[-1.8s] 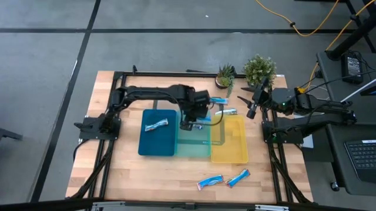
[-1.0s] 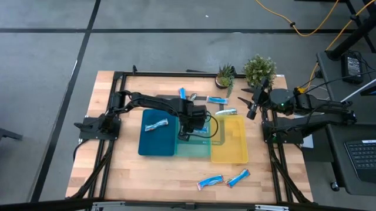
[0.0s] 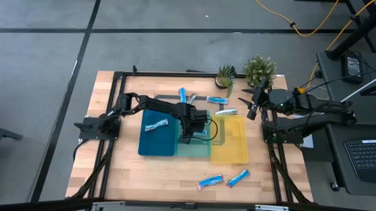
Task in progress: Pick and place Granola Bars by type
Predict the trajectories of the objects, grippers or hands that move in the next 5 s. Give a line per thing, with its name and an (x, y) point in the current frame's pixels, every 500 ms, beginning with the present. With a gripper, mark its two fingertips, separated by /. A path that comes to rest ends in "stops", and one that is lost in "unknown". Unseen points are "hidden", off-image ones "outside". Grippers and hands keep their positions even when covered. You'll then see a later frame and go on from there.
robot's left gripper: (191, 132)/(191, 135) (196, 120)/(195, 125) (186, 89)/(188, 94) (184, 79)/(188, 83) (183, 78)/(187, 81) (182, 86)/(187, 90) (180, 88)/(185, 93) (179, 90)/(185, 95) (181, 93)/(186, 98) (181, 96)/(186, 101) (183, 98)/(185, 100)

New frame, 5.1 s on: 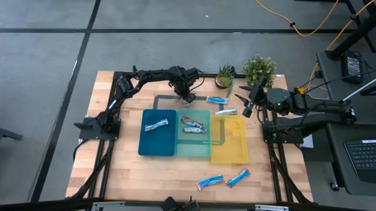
blue granola bar: (183, 96) (184, 90) (184, 89) (197, 84) (205, 88) (205, 91) (203, 91) (203, 92) (202, 93) (201, 94) (222, 94)
robot's left gripper: (183, 98)/(184, 99) (184, 92)/(185, 93) (186, 94)/(187, 94) (199, 85)/(199, 86) (206, 87)/(206, 89) (205, 90)/(205, 92) (204, 89)/(204, 90) (203, 88)/(203, 90) (203, 88)/(203, 90) (196, 85)/(197, 93) (184, 76)/(187, 88)
robot's right gripper: (236, 94)/(239, 87) (236, 94)/(239, 87) (236, 94)/(239, 87) (235, 95)/(239, 88) (234, 94)/(238, 87) (220, 95)/(223, 85) (206, 93)/(207, 80) (203, 90)/(204, 81) (204, 87)/(204, 86) (204, 88)/(204, 87) (224, 86)/(224, 85)

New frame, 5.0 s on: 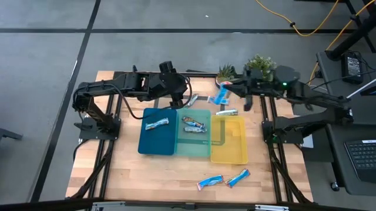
blue granola bar: (222, 94) (232, 101) (242, 107) (237, 119) (238, 126) (237, 129) (233, 132) stops
robot's left gripper: (184, 76)/(187, 88) (185, 77)/(188, 88) (185, 78)/(189, 89) (185, 81)/(188, 92) (185, 83)/(188, 93) stops
robot's right gripper: (224, 86)/(224, 85) (240, 89)/(240, 88) (241, 99)/(241, 98) (232, 113)/(233, 113) (234, 121)/(235, 120) (234, 121)/(234, 120) (229, 124)/(230, 123) (228, 126)/(230, 123) (228, 118)/(230, 114) (234, 99)/(235, 94) (233, 98)/(236, 88)

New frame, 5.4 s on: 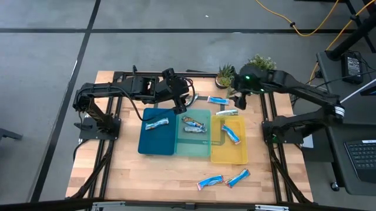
blue granola bar: (219, 100) (219, 100) (219, 100) (219, 100) (219, 100) (219, 97) (221, 89) (226, 87) (234, 93) (240, 107) (243, 122)
robot's left gripper: (185, 84)/(188, 94) (185, 83)/(188, 93) (185, 83)/(188, 93) (185, 83)/(188, 93) (185, 83)/(188, 93) (185, 83)/(188, 93) (185, 83)/(188, 93) (185, 83)/(188, 93) (188, 93)/(190, 103) (192, 99)/(193, 110) (192, 99)/(193, 110)
robot's right gripper: (229, 98)/(232, 86) (220, 99)/(222, 89) (217, 106)/(218, 97) (217, 105)/(219, 96) (217, 104)/(219, 98) (218, 102)/(219, 100) (218, 89)/(218, 88) (224, 88)/(224, 87) (231, 92)/(231, 90) (236, 113)/(236, 111) (241, 127)/(241, 125)

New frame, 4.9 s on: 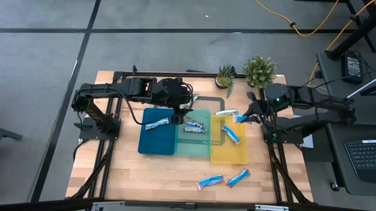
blue granola bar: (244, 119) (239, 133) (229, 133) (229, 141) (231, 148) stops
robot's right gripper: (240, 122)/(240, 121) (240, 137)/(239, 135) (230, 138)/(230, 137) (227, 143)/(228, 142) (230, 148)/(231, 147) (224, 150)/(227, 145) (235, 159)/(235, 152) (259, 182)/(256, 176) (260, 185)/(256, 177) (257, 187)/(248, 176) (247, 185)/(241, 176)

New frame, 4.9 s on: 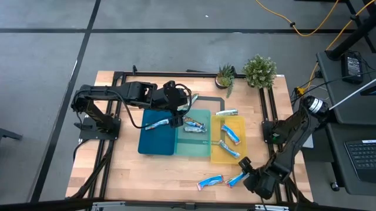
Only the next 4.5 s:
blue granola bar: (231, 134) (232, 132) (232, 138) (231, 151) stops
blue granola bar: (229, 149) (229, 148) (228, 150) (226, 156) stops
blue granola bar: (238, 178) (238, 178) (238, 180) (239, 181) (244, 178) (248, 171) (248, 158) (257, 132) (260, 110) (250, 104)
robot's right gripper: (249, 186)/(242, 176) (240, 182)/(235, 173) (240, 181)/(236, 175) (240, 180)/(239, 180) (246, 179)/(246, 179) (252, 173)/(252, 173) (250, 161)/(250, 160) (257, 135)/(257, 135) (261, 113)/(261, 113) (252, 105)/(252, 104)

